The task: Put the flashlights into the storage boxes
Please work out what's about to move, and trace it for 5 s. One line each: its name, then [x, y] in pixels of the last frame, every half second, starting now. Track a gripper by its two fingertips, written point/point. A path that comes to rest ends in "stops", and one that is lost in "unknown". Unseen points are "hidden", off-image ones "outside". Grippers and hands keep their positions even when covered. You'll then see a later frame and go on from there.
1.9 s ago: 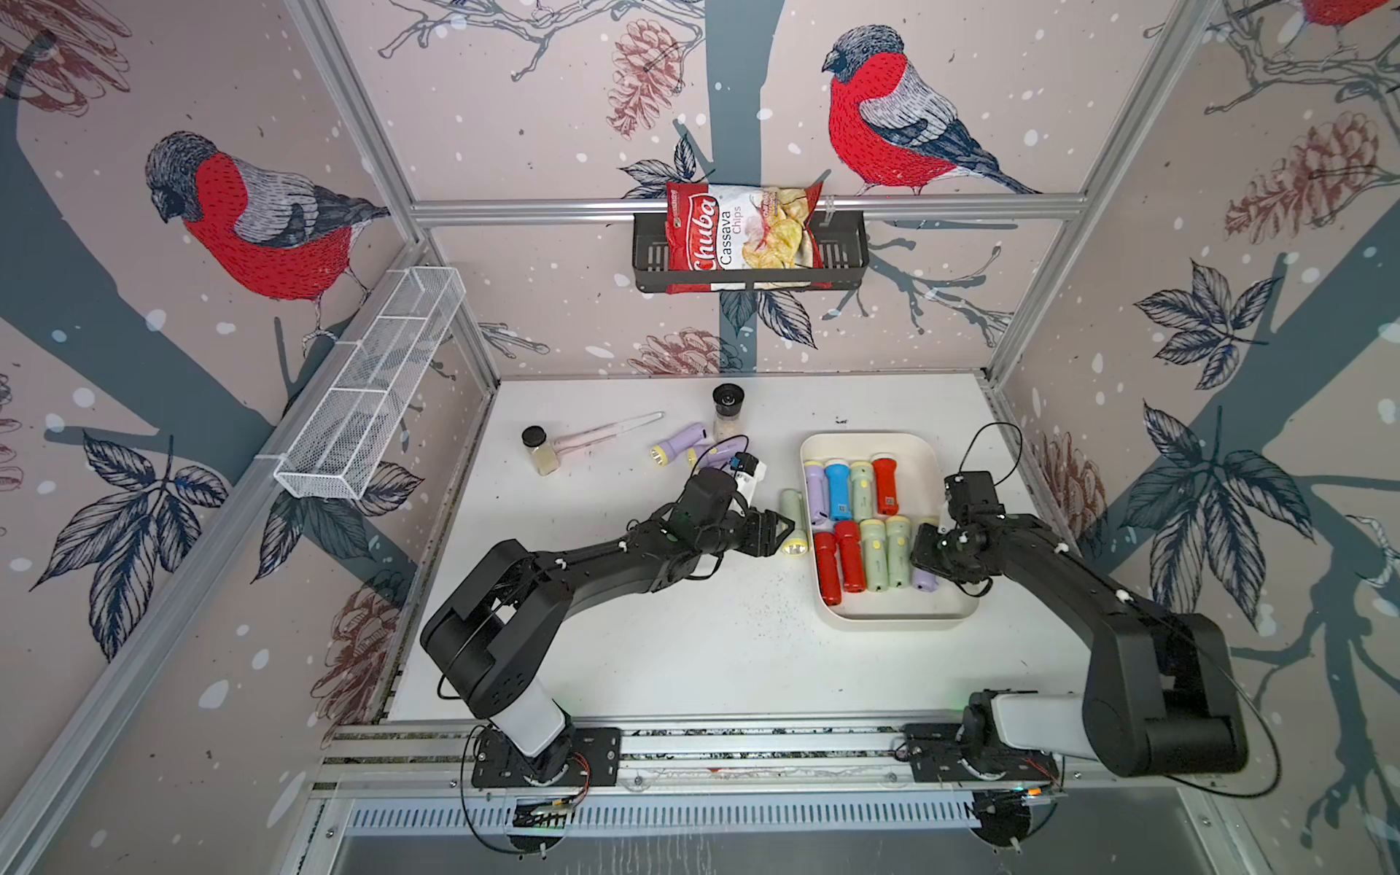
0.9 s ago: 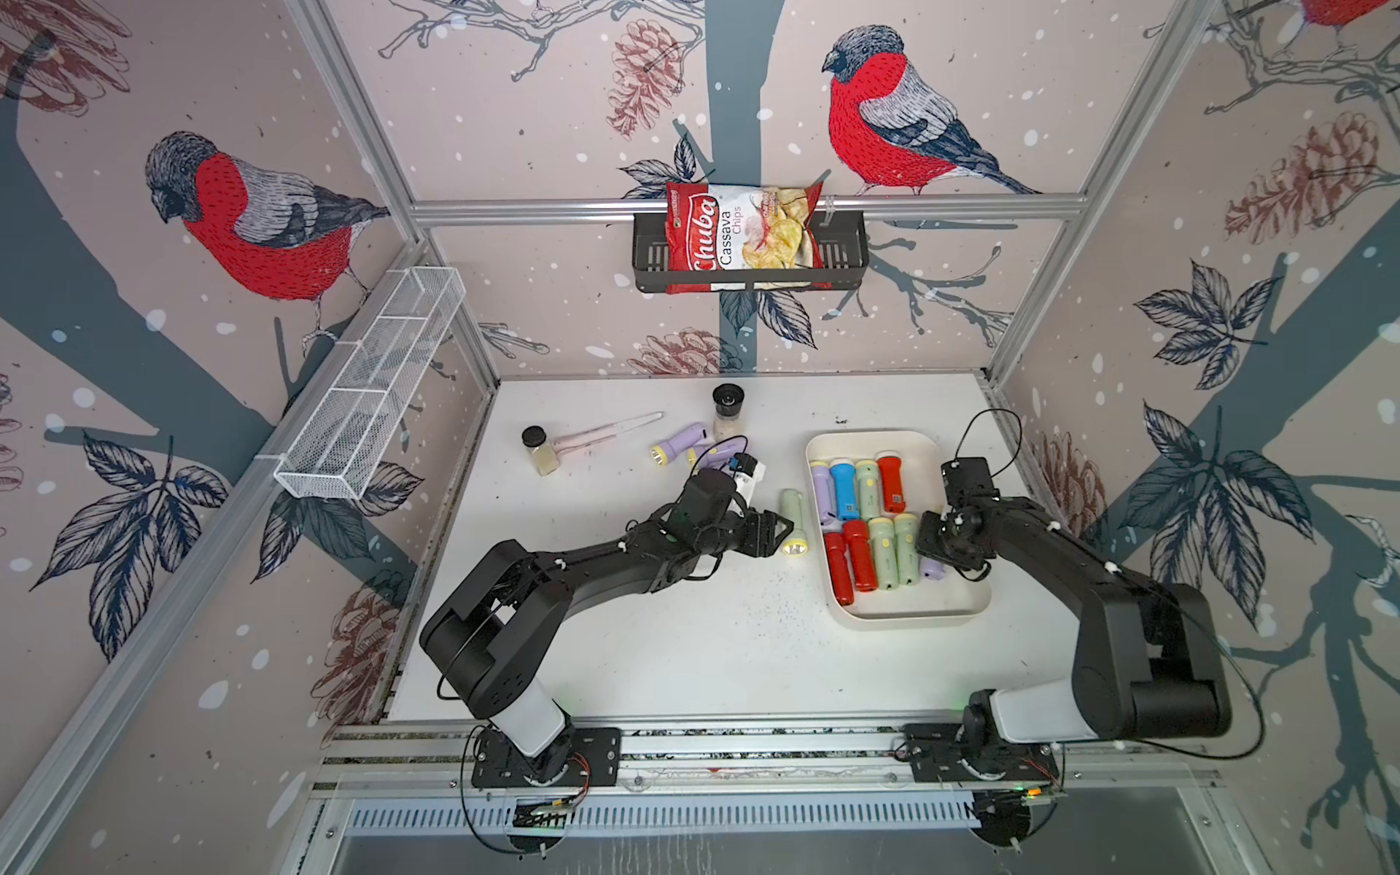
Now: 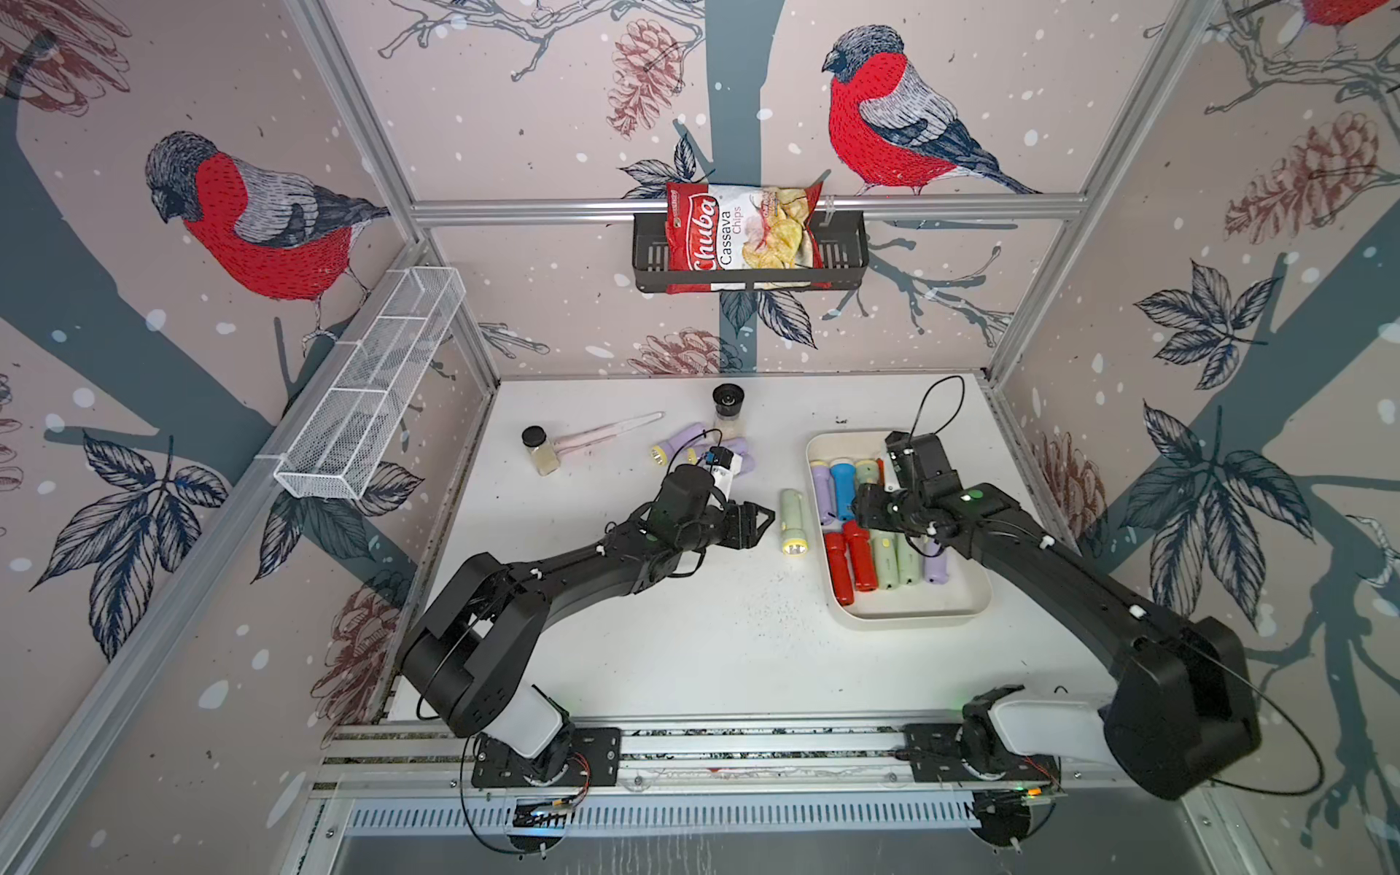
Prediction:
pale green flashlight: [794, 521] [794, 521] [794, 521] [794, 521] [791, 521] [779, 522] [763, 544] [762, 564] [766, 581] stops
robot's left gripper: [747, 511]/[773, 516] [749, 505]/[776, 509] [768, 497]/[796, 502] [780, 506]/[808, 511] [779, 509]/[804, 515] [772, 517]/[792, 525] [756, 540]/[774, 550] [756, 567]/[772, 581] [758, 584]/[776, 601] [756, 579]/[777, 601] [735, 543]/[763, 560]

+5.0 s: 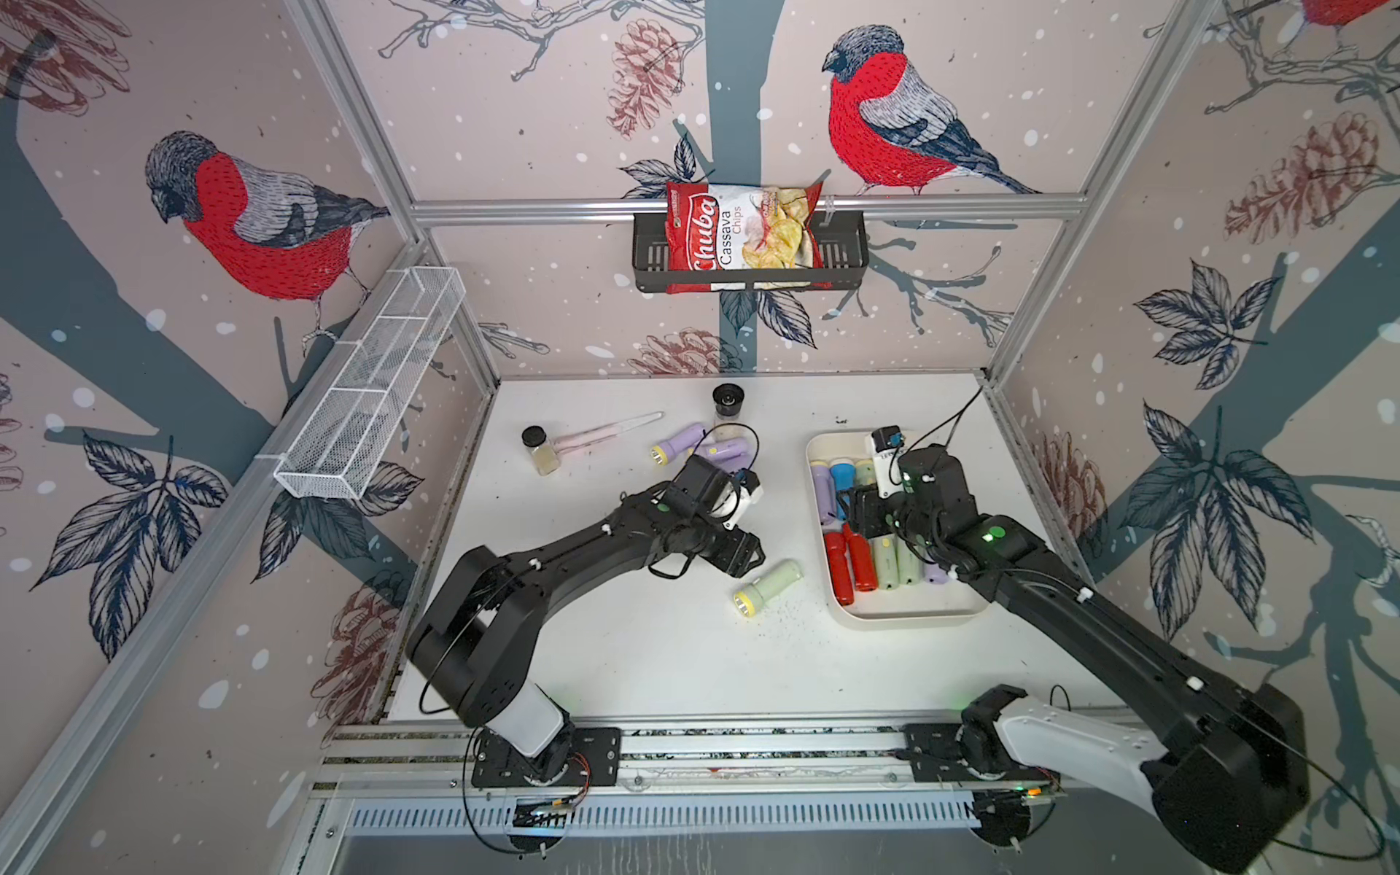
pale green flashlight: [768, 586] [768, 586] [768, 586] [766, 586] [761, 584] [761, 580] [764, 546] [809, 496] [859, 472] [848, 483] [840, 490]
robot's left gripper: [735, 543]/[763, 560] [678, 538]/[710, 539] [652, 553]/[683, 545] [645, 548]/[675, 539] [648, 547]/[677, 539] [651, 545]/[679, 538] [661, 532]/[688, 528] [692, 523]/[719, 521] [740, 518]/[767, 519] [750, 514]/[776, 515] [751, 513]/[777, 514]
robot's right gripper: [838, 495]/[870, 488] [789, 529]/[813, 499] [772, 560]/[775, 521] [773, 591]/[767, 556] [781, 597]/[775, 568] [776, 590]/[773, 570] [765, 562]/[771, 543] [798, 513]/[812, 507] [852, 491]/[866, 494] [838, 500]/[852, 505] [830, 495]/[851, 503]

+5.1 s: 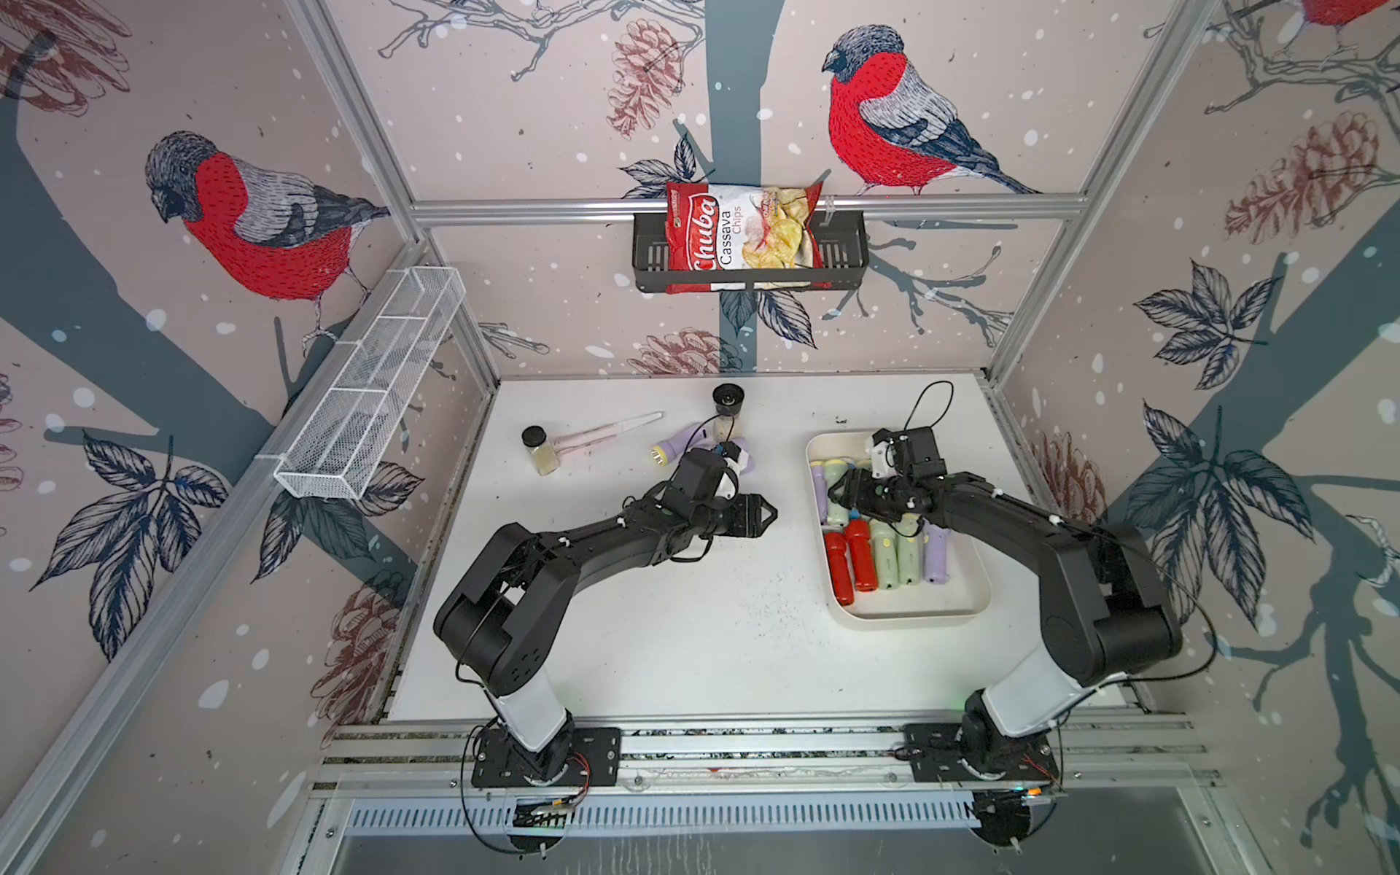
purple flashlight with yellow rim: [724, 470] [724, 470] [724, 470] [725, 471] [726, 473] [729, 479] [740, 496] [759, 520] [761, 523] stops
robot's left gripper: [750, 513]/[776, 514] [738, 507]/[766, 508] [690, 496]/[719, 494] [679, 476]/[710, 477] [715, 453]/[741, 462] [729, 467]/[752, 480] [735, 496]/[755, 513] [746, 531]/[763, 551] [748, 530]/[767, 552] [747, 535]/[763, 551] [741, 548]/[759, 564]
robot's right gripper: [830, 493]/[853, 501] [828, 477]/[854, 480] [805, 494]/[832, 486] [798, 498]/[825, 487] [799, 494]/[826, 483] [803, 494]/[830, 482] [806, 494]/[833, 483] [809, 496]/[837, 485] [811, 495]/[839, 483] [818, 498]/[846, 486] [822, 508]/[852, 488]

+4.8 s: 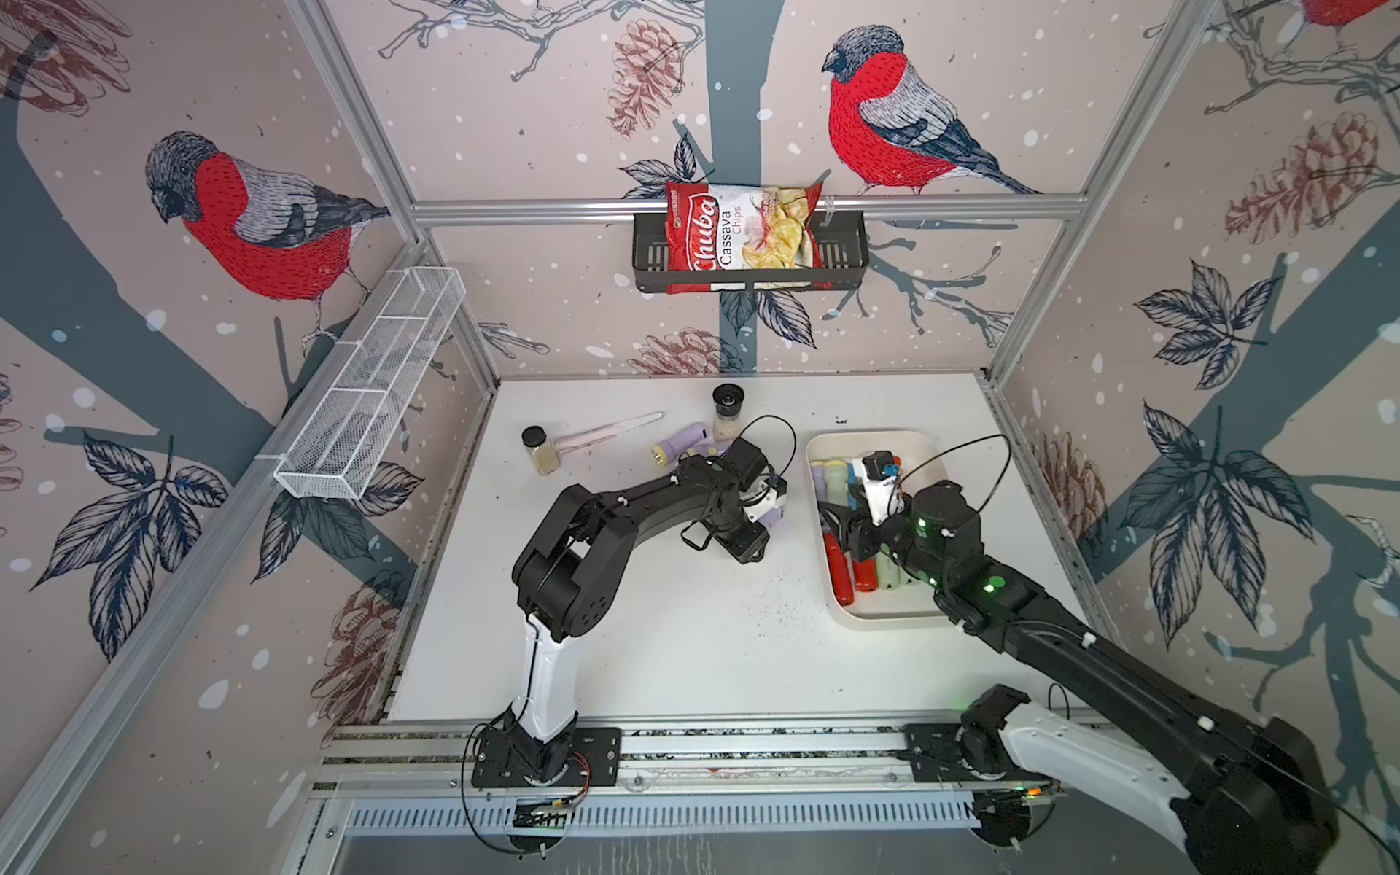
purple flashlight with yellow rim: [757, 527] [759, 538] [765, 550] [767, 557] [768, 558] [768, 558] [770, 556] [772, 558] [777, 549] [833, 486] [857, 480]
robot's left gripper: [742, 542]/[759, 558] [744, 551]/[762, 566] [745, 562]/[763, 577] [745, 569]/[761, 585] [747, 570]/[763, 586] [749, 569]/[764, 585] [749, 562]/[764, 577] [700, 513]/[739, 535] [673, 486]/[721, 497] [693, 497]/[737, 503] [728, 497]/[772, 505]
robot's right gripper: [820, 504]/[848, 488] [823, 512]/[863, 481] [788, 562]/[811, 520] [784, 572]/[796, 529] [778, 567]/[784, 526] [772, 567]/[774, 532] [778, 557]/[779, 538] [780, 565]/[784, 544] [773, 565]/[783, 546] [824, 504]/[838, 500] [867, 485]/[881, 489]

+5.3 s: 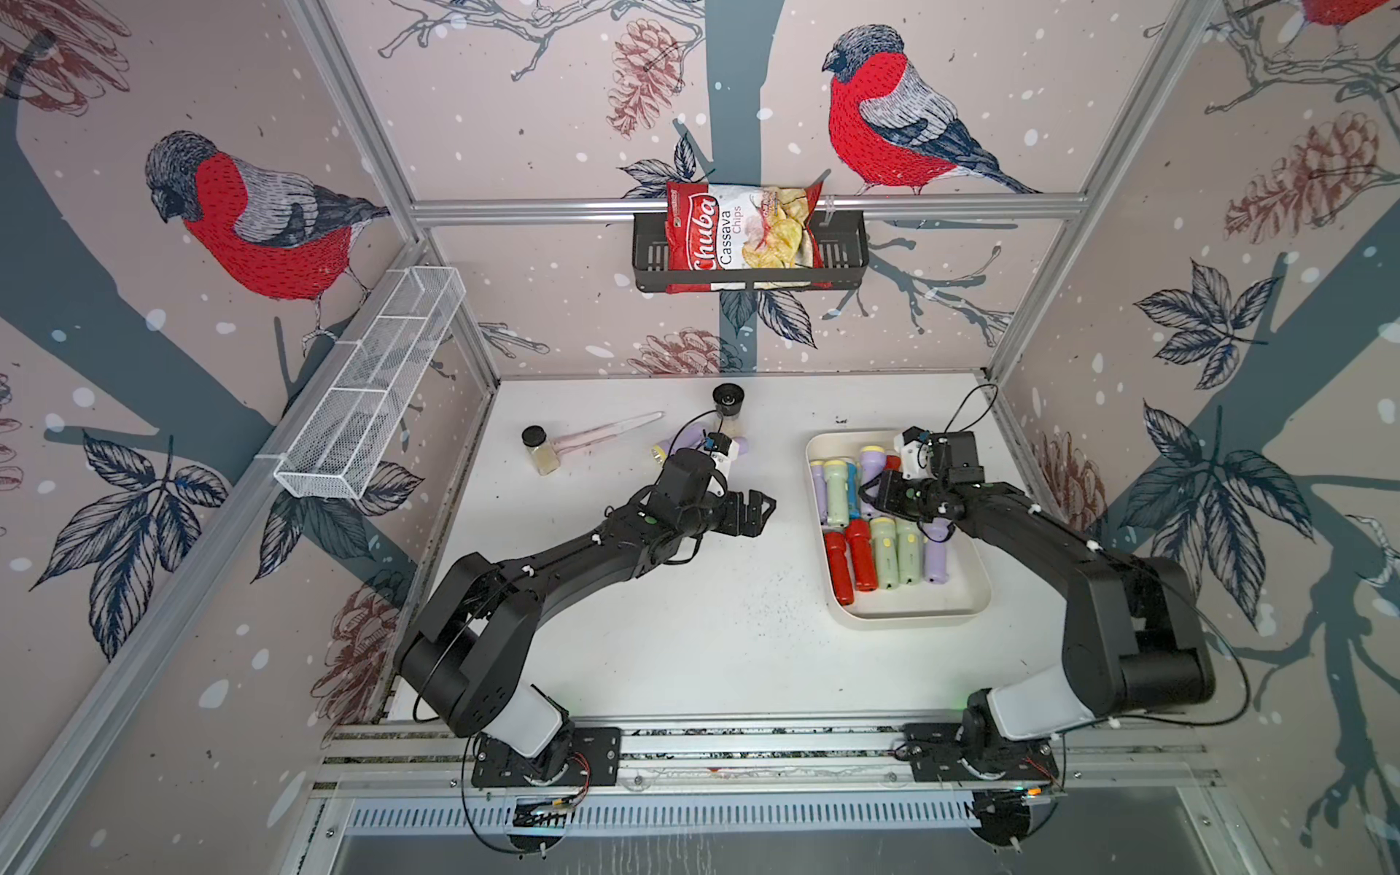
robot's left gripper: [731, 496]/[774, 504] [731, 497]/[775, 506] [726, 492]/[770, 501] [686, 485]/[733, 488] [655, 476]/[702, 475] [653, 454]/[693, 453] [640, 446]/[674, 448] [643, 450]/[674, 457] [653, 454]/[675, 461] stops
robot's right gripper: [861, 491]/[875, 496] [854, 491]/[873, 498] [857, 470]/[880, 474] [821, 501]/[845, 494] [803, 501]/[827, 492] [767, 485]/[795, 468] [763, 495]/[789, 474] [766, 503]/[792, 482] [765, 501]/[791, 480] [766, 497]/[790, 475] [776, 495]/[800, 472]

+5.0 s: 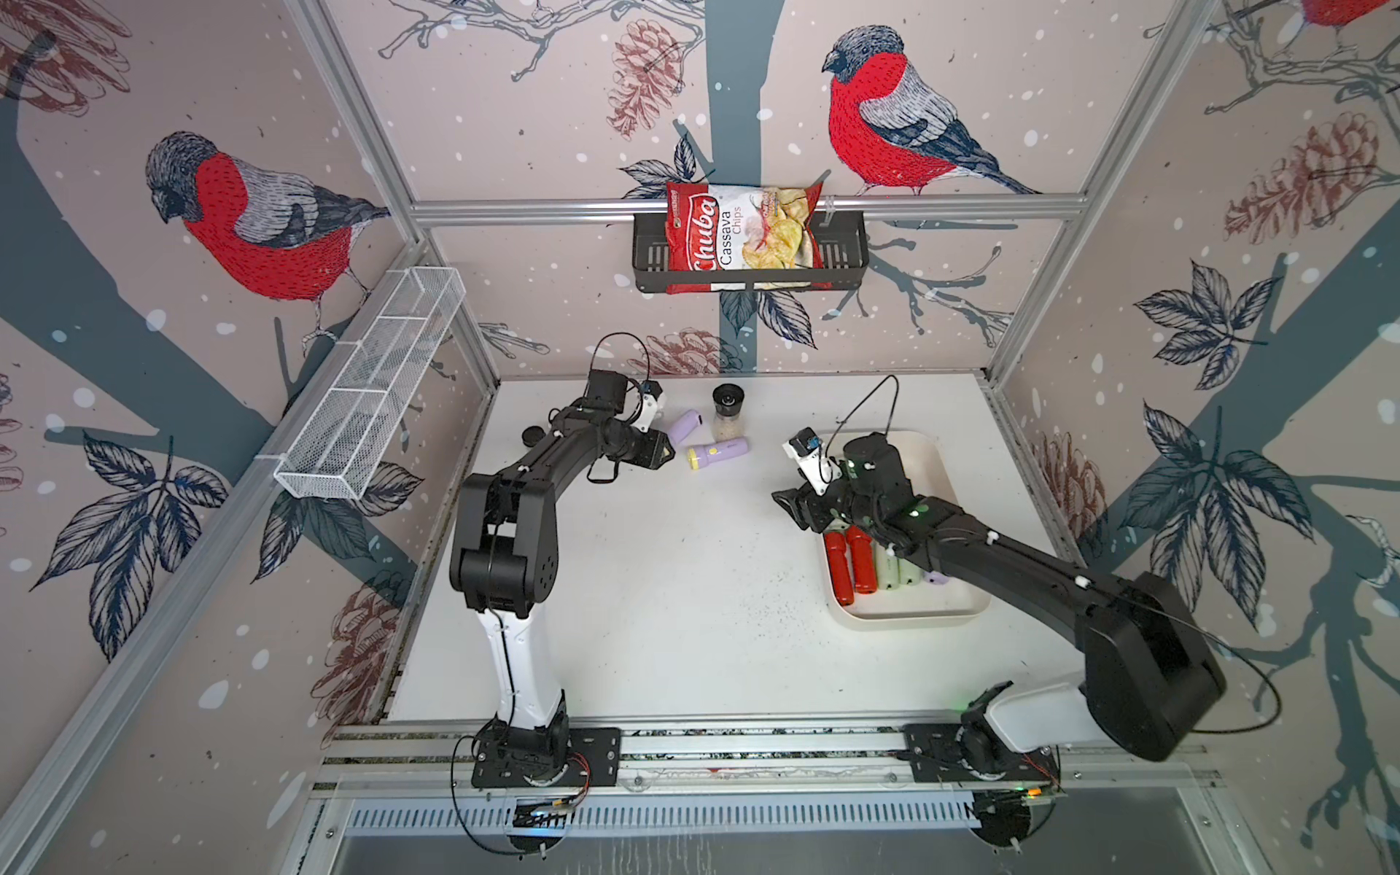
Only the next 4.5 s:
purple flashlight with yellow rim: [678, 433] [707, 469] [732, 512] [730, 522] [728, 527] [735, 527] [758, 532] [766, 523] [816, 491] [874, 465]
robot's left gripper: [655, 449]/[673, 454] [706, 474]/[724, 478] [707, 535]/[725, 539] [708, 540]/[725, 544] [708, 546]/[725, 551] [712, 544]/[728, 550] [690, 520]/[730, 531] [660, 490]/[707, 494] [665, 483]/[711, 484] [675, 471]/[722, 473]
robot's right gripper: [775, 495]/[799, 472] [803, 505]/[827, 472] [773, 534]/[785, 492] [752, 544]/[751, 500] [746, 539]/[743, 502] [757, 538]/[755, 516] [762, 541]/[767, 519] [753, 548]/[767, 534] [788, 508]/[803, 504] [868, 479]/[883, 483]

